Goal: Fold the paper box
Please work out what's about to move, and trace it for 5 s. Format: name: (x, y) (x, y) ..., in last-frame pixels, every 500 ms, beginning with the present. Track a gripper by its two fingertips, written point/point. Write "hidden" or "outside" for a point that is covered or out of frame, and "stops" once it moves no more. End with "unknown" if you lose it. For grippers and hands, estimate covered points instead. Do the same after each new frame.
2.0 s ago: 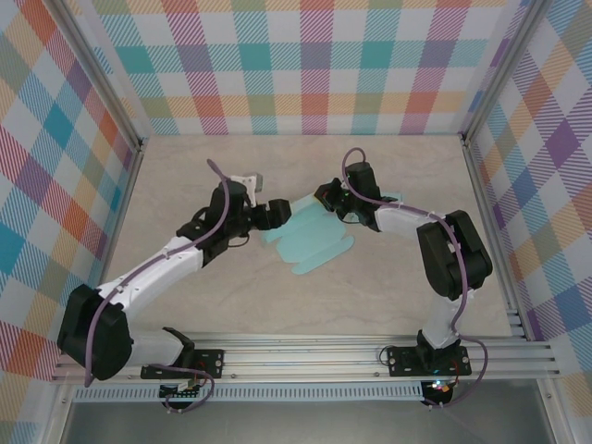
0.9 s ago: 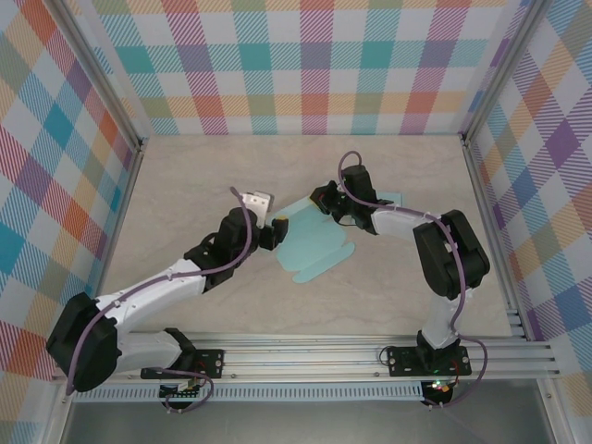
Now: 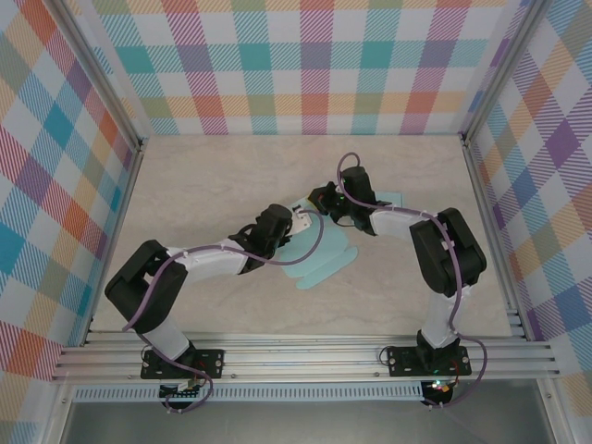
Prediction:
light blue paper box blank: (312, 240) (314, 241) (322, 240) (321, 239) (322, 240) (330, 247) (335, 250) (335, 250) (336, 251) (336, 242) (334, 239)
robot's left gripper: (279, 212)/(282, 217) (279, 215)/(279, 216) (295, 214)/(295, 214) (297, 214)/(297, 214) (297, 214)/(297, 214) (305, 222)/(305, 223) (313, 223)/(313, 223) (312, 223)/(312, 224) (312, 223)/(312, 224) (302, 217)/(302, 217) (300, 215)/(300, 216)
robot's right gripper: (307, 199)/(308, 199) (320, 208)/(326, 215) (374, 201)/(378, 204) (373, 239)/(375, 241) (384, 216)/(387, 219) (380, 200)/(390, 206) (346, 206)/(363, 211) (340, 211)/(358, 216) (337, 215)/(345, 218) (359, 212)/(370, 217) (362, 231)/(372, 236)

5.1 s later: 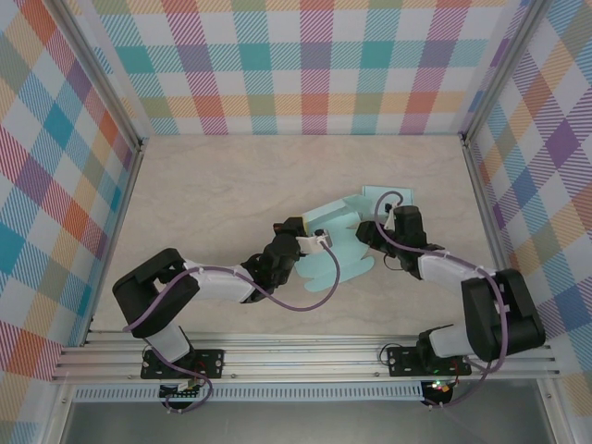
light blue paper box blank: (333, 241) (334, 240) (334, 239) (331, 238) (328, 238) (324, 236) (323, 236) (322, 234) (331, 234) (339, 243) (339, 242)
robot's left gripper: (300, 216)/(301, 217) (301, 216)/(301, 216) (300, 217)/(300, 217) (299, 216)/(299, 217) (296, 215)/(296, 215) (290, 213)/(290, 213) (288, 213)/(289, 213) (290, 210)/(290, 210) (297, 213)/(297, 214) (303, 220)/(303, 220) (303, 220)/(303, 221)
robot's right gripper: (359, 229)/(370, 234) (351, 221)/(362, 225) (350, 214)/(358, 216) (347, 214)/(355, 216) (344, 211)/(352, 213) (343, 214)/(344, 214) (340, 218)/(340, 218) (333, 220)/(338, 220) (343, 210)/(356, 212) (363, 205)/(383, 210) (362, 198)/(377, 203)

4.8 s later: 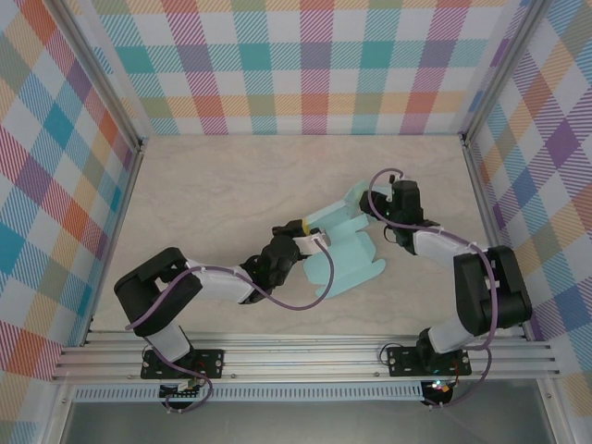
light blue paper box blank: (339, 241) (339, 242) (339, 242) (338, 242) (338, 244) (337, 252) stops
robot's left gripper: (304, 221)/(304, 221) (303, 220)/(303, 220) (302, 220)/(302, 220) (303, 218)/(304, 218) (303, 219)/(303, 219) (313, 224)/(313, 224) (316, 226)/(316, 226) stops
robot's right gripper: (366, 197)/(383, 203) (357, 204)/(370, 210) (354, 213)/(365, 219) (342, 218)/(349, 221) (343, 216)/(352, 220) (393, 199)/(403, 205) (382, 193)/(389, 196) (373, 207)/(379, 210) (368, 213)/(373, 216) (365, 212)/(371, 217) (394, 218)/(409, 228)

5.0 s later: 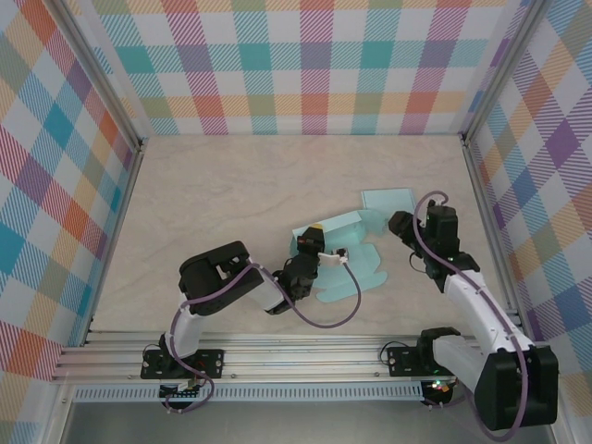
light blue paper box blank: (340, 253) (338, 248) (336, 243) (336, 244) (336, 247) (334, 246) (333, 245) (332, 244) (333, 245) stops
robot's right gripper: (395, 218)/(410, 228) (393, 220)/(405, 228) (372, 219)/(385, 224) (363, 219)/(377, 223) (367, 226)/(380, 230) (373, 241)/(391, 248) (371, 249)/(387, 257) (375, 249)/(388, 257) (379, 218)/(393, 225) (378, 206)/(392, 212) (365, 219)/(380, 222)

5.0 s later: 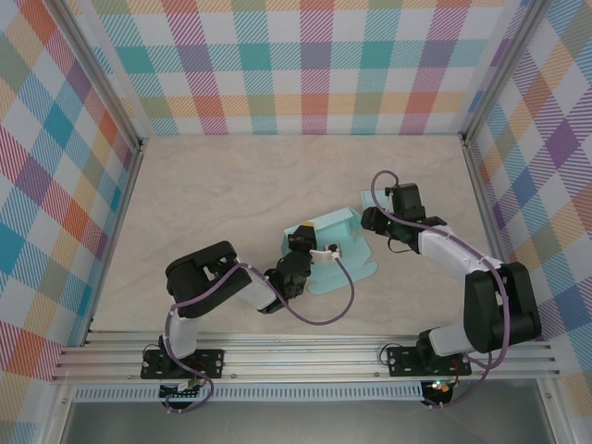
light blue paper box blank: (330, 249) (332, 249) (332, 250) (333, 251) (334, 250) (332, 249) (326, 246) (320, 244) (301, 258) (297, 255) (294, 251)
robot's left gripper: (309, 223)/(309, 223) (310, 222)/(310, 222) (311, 224)/(311, 224) (310, 226)/(310, 226) (311, 226)/(310, 226) (310, 226)/(310, 226) (305, 210)/(319, 234) (225, 223)/(263, 228) (192, 241)/(223, 234) (218, 228)/(244, 218) (226, 222)/(251, 213)
robot's right gripper: (365, 219)/(380, 222) (358, 226)/(371, 228) (356, 229)/(370, 230) (351, 228)/(364, 228) (346, 228)/(358, 228) (342, 222)/(349, 220) (340, 220)/(342, 220) (342, 216)/(343, 216) (327, 230)/(329, 230) (338, 234)/(340, 234) (327, 229)/(330, 229)

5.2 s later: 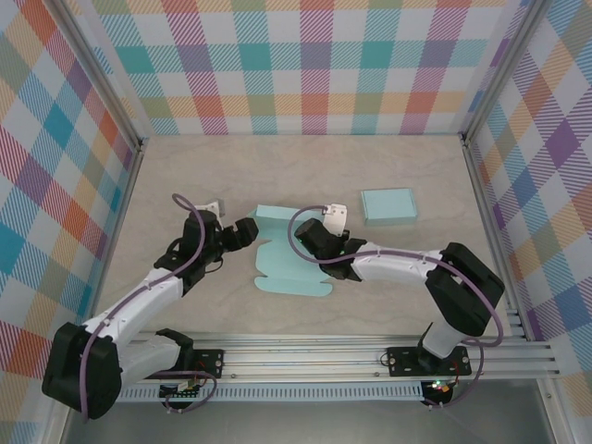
light blue paper box blank: (292, 249) (290, 255) (288, 257) (288, 257) (288, 257) (284, 257) (280, 256) (279, 258) stops
robot's left gripper: (228, 231)/(252, 223) (220, 228)/(241, 218) (219, 224)/(240, 211) (213, 234)/(236, 221) (223, 243)/(249, 232) (235, 243)/(263, 233) (223, 251)/(248, 240) (228, 263)/(249, 256) (237, 249)/(254, 244) (232, 250)/(252, 241) (232, 255)/(254, 245)
robot's right gripper: (325, 228)/(328, 229) (316, 232)/(318, 232) (317, 233)/(320, 233) (316, 233)/(318, 233) (316, 233)/(318, 233) (314, 234)/(316, 234) (309, 233)/(311, 233) (308, 233)/(310, 233) (306, 236)/(308, 236) stops

